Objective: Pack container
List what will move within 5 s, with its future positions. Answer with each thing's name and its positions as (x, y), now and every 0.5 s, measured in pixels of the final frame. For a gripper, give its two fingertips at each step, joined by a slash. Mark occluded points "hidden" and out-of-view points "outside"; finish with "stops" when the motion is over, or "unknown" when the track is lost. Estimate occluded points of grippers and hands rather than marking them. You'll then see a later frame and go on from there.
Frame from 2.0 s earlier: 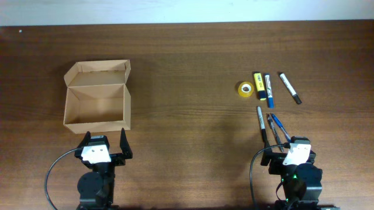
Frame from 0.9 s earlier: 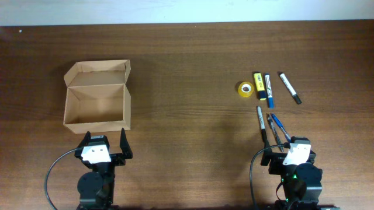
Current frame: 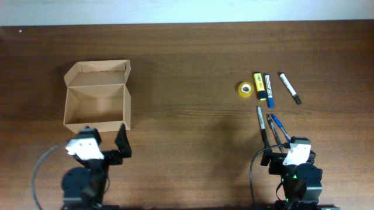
open cardboard box: (98, 97) (98, 97) (98, 97) (107, 94) (140, 85) (171, 85) (175, 94) stops
robot's left gripper: (90, 128)/(122, 125) (89, 92)/(123, 85) (117, 94)/(132, 91) (128, 99)/(128, 99) (179, 77)/(179, 77) (202, 89)/(202, 89) (195, 96)/(209, 95) (186, 69)/(210, 70) (120, 40)/(149, 38) (8, 56)/(45, 38) (20, 71)/(53, 56)
robot's right gripper: (267, 141)/(297, 142) (267, 140)/(297, 142) (267, 140)/(297, 142) (267, 140)/(297, 142) (267, 140)/(297, 142) (267, 140)/(297, 142) (267, 140)/(297, 142) (267, 140)/(297, 142) (267, 140)/(297, 142) (263, 131)/(294, 128) (264, 80)/(296, 77)

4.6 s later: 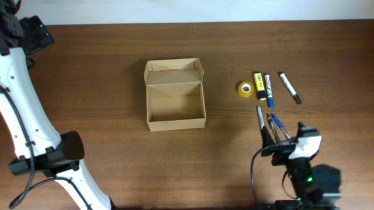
yellow tape roll: (245, 89) (245, 89) (245, 89) (245, 89) (245, 89) (245, 89) (238, 90) (237, 83) (246, 71) stops
robot's left gripper: (5, 60)/(41, 42) (22, 74)/(55, 59) stops
robot's right gripper: (265, 127)/(297, 123) (257, 64)/(285, 61) (232, 61)/(257, 65) (228, 85)/(251, 85) (227, 85)/(249, 85) (221, 91)/(242, 90) (232, 91)/(233, 91) (233, 81)/(233, 81) (221, 50)/(221, 50) (238, 56)/(243, 55) (229, 70)/(242, 68)

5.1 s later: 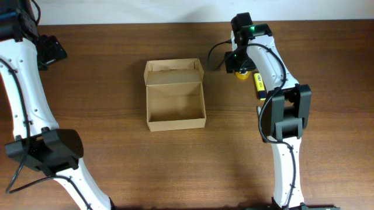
yellow tape roll: (243, 72) (244, 73) (242, 73) (245, 64) (248, 53) hidden hidden hidden (168, 117) stops
robot's right gripper: (229, 70)/(242, 69) (232, 71)/(244, 70) (236, 74)/(238, 73) (237, 74)/(237, 74) (242, 51)/(242, 51) (198, 72)/(198, 72) (169, 105)/(169, 104) (168, 120)/(170, 115) (174, 93)/(181, 81) (264, 50)/(279, 46) (251, 84)/(262, 84)

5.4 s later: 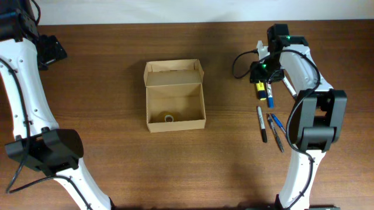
yellow highlighter: (259, 86) (259, 86) (258, 84) (243, 74) (194, 79) (171, 117) (171, 119) stops
robot's right gripper: (251, 80)/(263, 79) (251, 85)/(263, 84) (257, 87)/(258, 87) (247, 58)/(249, 57) (189, 87)/(189, 85) (172, 118)/(171, 117) (172, 125)/(172, 117) (170, 84)/(177, 72) (252, 40)/(270, 35) (264, 74)/(278, 74) (260, 87)/(271, 87)

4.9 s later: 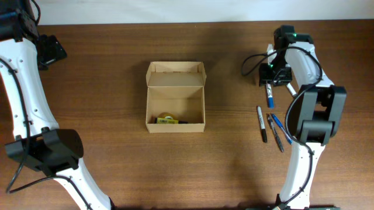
white marker with blue cap: (269, 90) (267, 90) (243, 58) (197, 75) (172, 106) (180, 114) (183, 111) stops
robot's right gripper: (260, 84)/(272, 85) (265, 87)/(266, 87) (254, 47)/(254, 47) (182, 80)/(182, 79) (167, 109)/(167, 109) (174, 123)/(174, 116) (172, 97)/(178, 84) (229, 44)/(246, 33) (280, 75)/(298, 72) (282, 83)/(299, 77) (282, 90)/(295, 84)

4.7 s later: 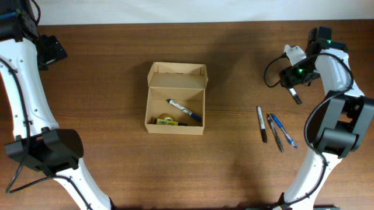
white marker with black cap: (290, 88) (284, 81) (278, 74) (243, 63) (188, 79) (183, 103) (183, 109) (183, 114) stops
robot's right gripper: (282, 84)/(298, 78) (282, 90)/(294, 85) (282, 86)/(283, 86) (238, 45)/(238, 45) (175, 80)/(175, 80) (182, 109)/(182, 109) (178, 114)/(181, 103) (184, 64)/(195, 52) (273, 65)/(288, 62) (254, 121)/(268, 120) (254, 126)/(265, 125)

